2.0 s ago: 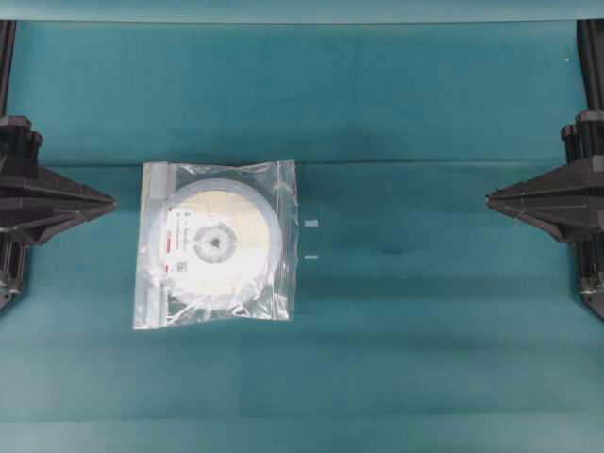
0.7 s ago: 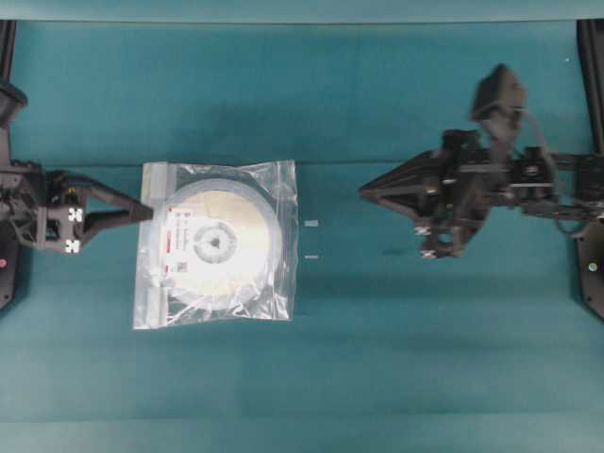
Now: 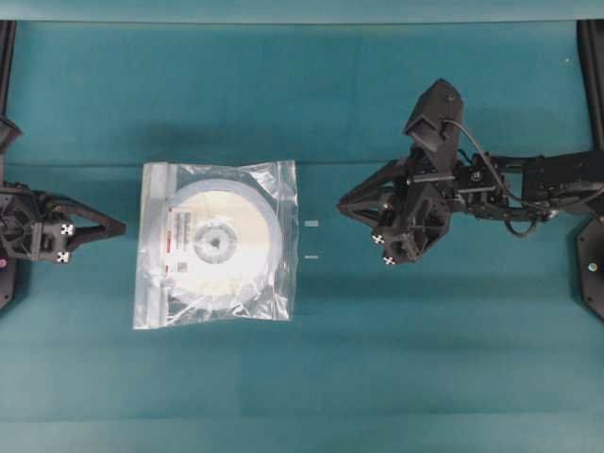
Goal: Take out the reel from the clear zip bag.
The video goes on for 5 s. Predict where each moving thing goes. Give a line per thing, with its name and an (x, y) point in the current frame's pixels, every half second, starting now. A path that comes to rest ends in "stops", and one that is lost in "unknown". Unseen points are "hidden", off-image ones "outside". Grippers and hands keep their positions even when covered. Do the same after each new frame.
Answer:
robot's left gripper: (106, 224) (98, 225) (99, 227) (122, 229) (140, 228) (143, 227) (148, 225) stops
robot's right gripper: (354, 203) (355, 205) (355, 205) (355, 206) (355, 210) (357, 217) (355, 233) (325, 239) (307, 229) (291, 233) (292, 242)

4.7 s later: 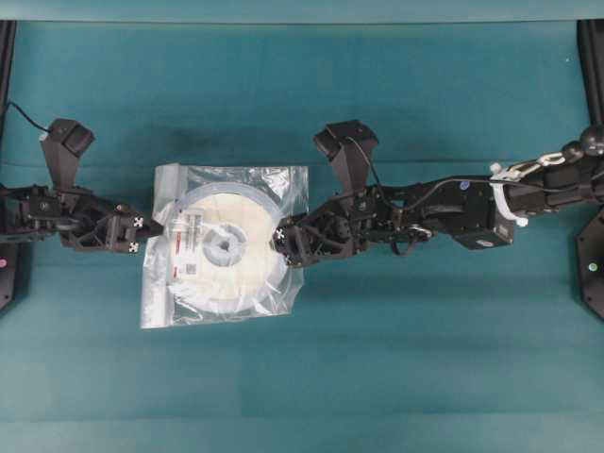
white component reel: (224, 246) (223, 247) (222, 248) (223, 248) (231, 248) (255, 247) (292, 248) (319, 250) (341, 249) (364, 246) (382, 244)
robot's right gripper: (291, 237) (286, 241) (276, 240) (278, 238) (287, 236) (320, 233) (357, 236) (384, 239) (405, 236) (429, 237) (450, 235)

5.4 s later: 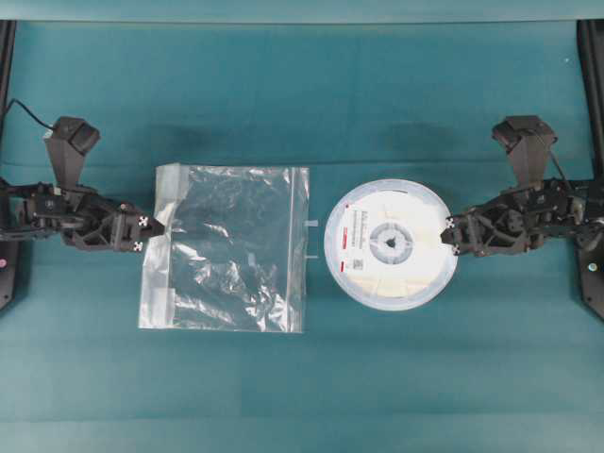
robot's left gripper: (149, 225) (152, 224) (152, 223) (152, 222) (147, 214) (116, 203) (93, 196) (89, 191) (84, 196) stops
robot's right gripper: (456, 236) (450, 234) (448, 234) (448, 235) (456, 235) (459, 213) (471, 202) (494, 199) (497, 201) (502, 194) (502, 193)

